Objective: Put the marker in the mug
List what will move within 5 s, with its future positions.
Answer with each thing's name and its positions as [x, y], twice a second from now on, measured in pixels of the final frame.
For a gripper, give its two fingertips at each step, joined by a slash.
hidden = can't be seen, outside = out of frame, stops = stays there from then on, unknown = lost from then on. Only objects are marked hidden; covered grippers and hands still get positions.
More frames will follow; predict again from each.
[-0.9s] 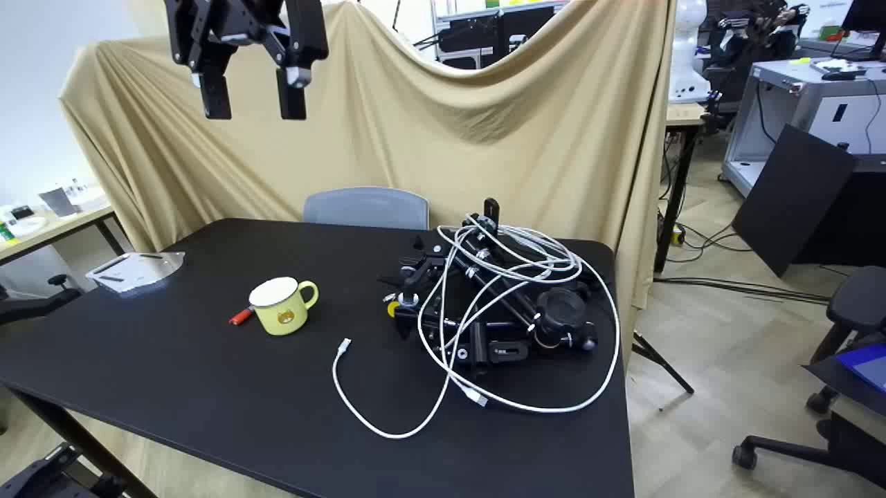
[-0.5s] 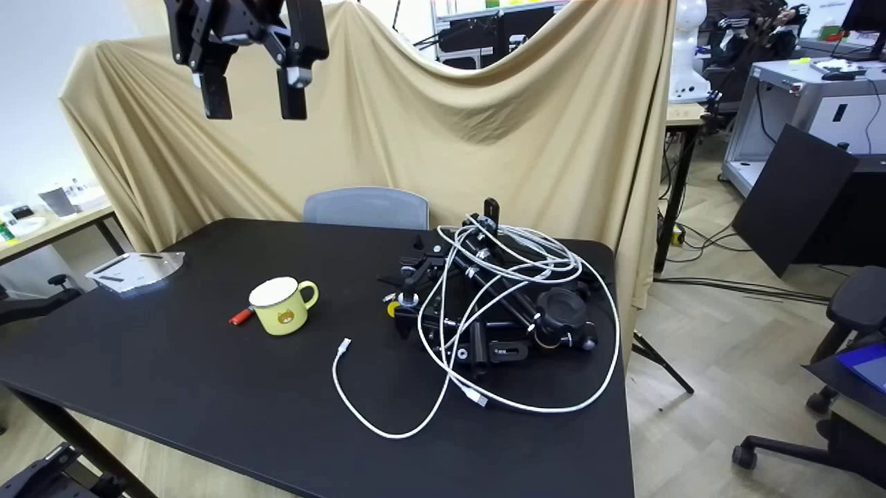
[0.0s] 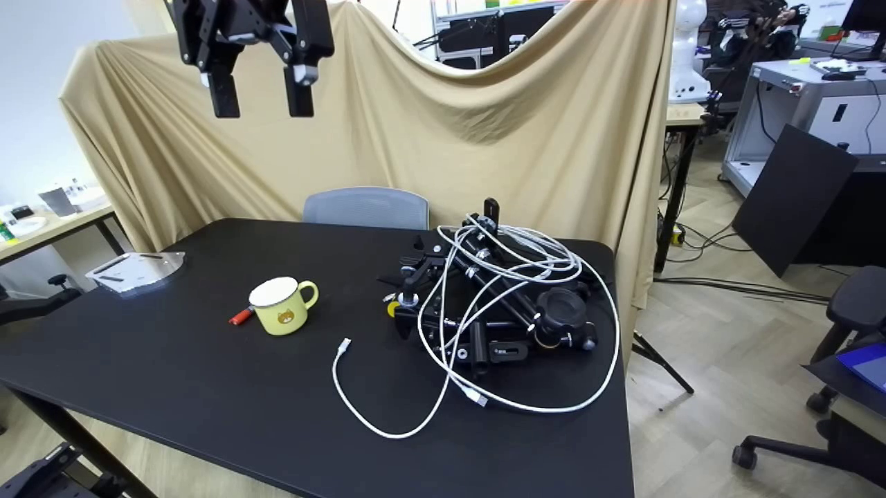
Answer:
gripper: [302, 118]/[233, 119] [327, 159]/[277, 162] [298, 219]/[264, 211] [277, 246]/[247, 234] [277, 254]/[246, 243] [259, 277]/[225, 271] [249, 284]/[216, 282] [255, 284]/[222, 283] [249, 283]/[216, 284] [245, 290]/[212, 288] [241, 303]/[210, 298]

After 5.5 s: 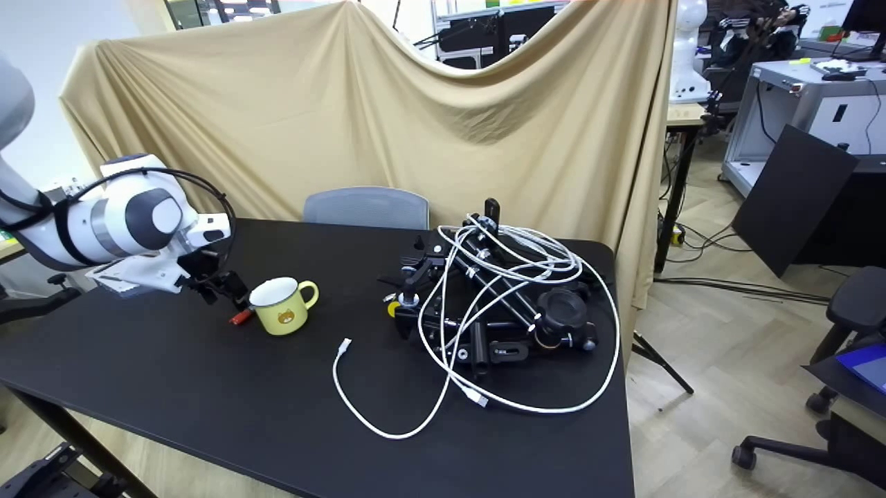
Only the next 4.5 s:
grey marker with red cap: [252, 310] [252, 310] [252, 310] [250, 308] [229, 293] [229, 270] [228, 262] [238, 271] [253, 283] [263, 292]
gripper: [243, 307]/[215, 301] [252, 314]/[227, 306] [250, 318]/[238, 313] [245, 316]/[239, 314] [221, 305]/[215, 304] [222, 278]/[214, 279] [222, 268]/[211, 269] [228, 278]/[218, 278] [247, 302]/[237, 301] [259, 296]/[249, 294]

